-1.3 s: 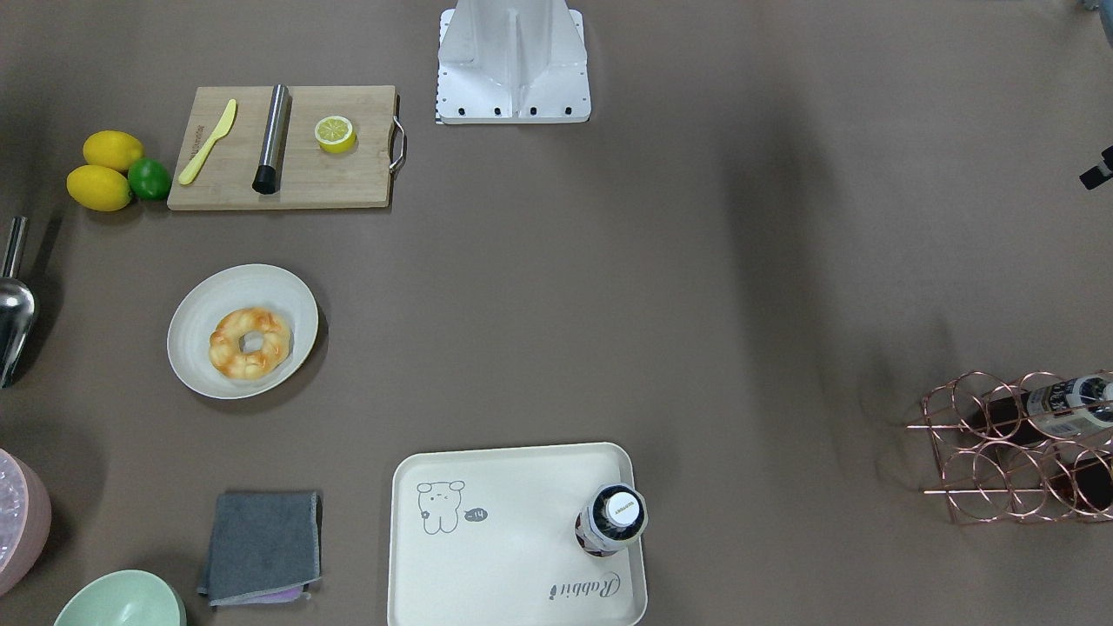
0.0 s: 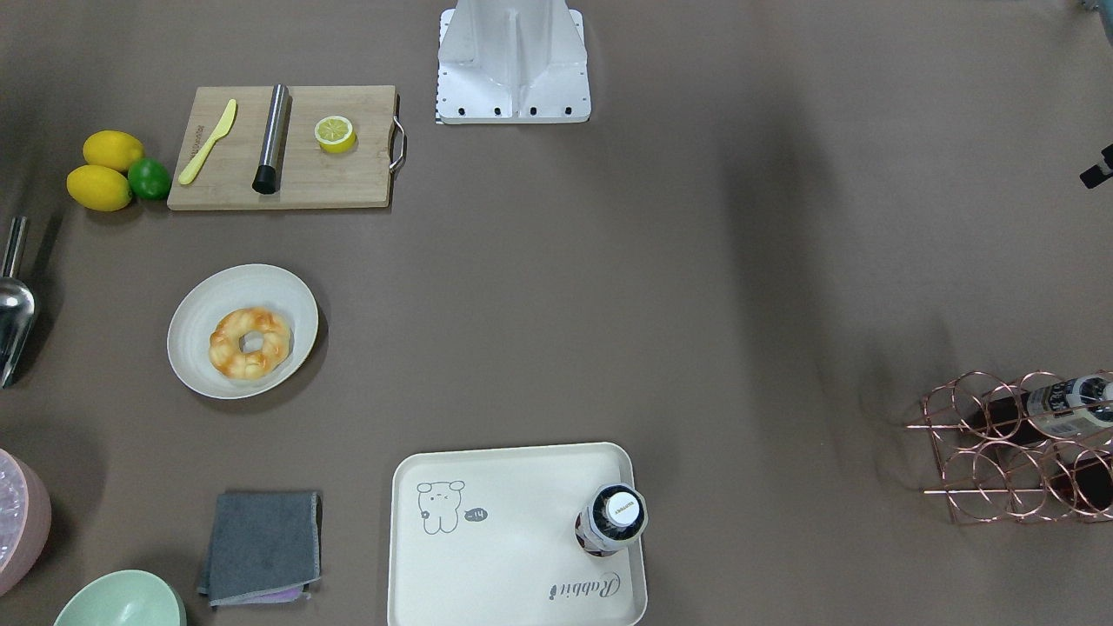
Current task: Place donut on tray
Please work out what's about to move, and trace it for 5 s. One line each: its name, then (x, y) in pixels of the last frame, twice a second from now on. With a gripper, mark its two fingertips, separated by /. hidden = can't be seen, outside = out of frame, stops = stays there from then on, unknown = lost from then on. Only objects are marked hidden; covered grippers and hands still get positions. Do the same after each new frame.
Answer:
white round plate: (242, 330) (242, 330) (242, 330) (242, 330) (242, 330) (242, 330) (242, 330) (243, 330) (260, 330) (295, 363) (348, 426)
golden donut: (249, 343) (249, 343) (249, 343) (249, 343) (249, 343) (249, 343) (249, 343) (250, 342) (268, 341) (303, 374) (354, 438)
left gripper: outside outside outside outside (101, 303)/(94, 306) (151, 312)/(143, 316) (195, 318)/(186, 322) (206, 313)/(199, 318) (210, 309)/(203, 315) (242, 333)/(235, 339) (300, 383)/(293, 389)

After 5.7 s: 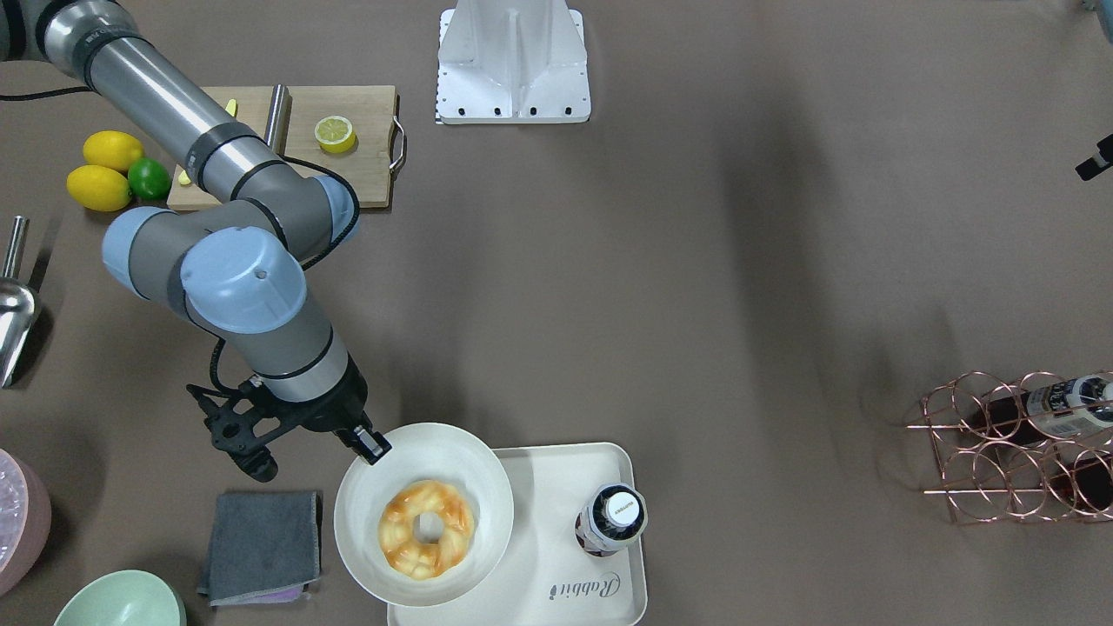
white round plate: (423, 515) (461, 532) (477, 540) stops
golden donut: (426, 529) (463, 547) (475, 555) stops
left gripper: (381, 454)/(374, 459) (424, 470)/(417, 475) (426, 474)/(418, 479) (414, 473)/(405, 478) outside outside outside outside outside outside outside

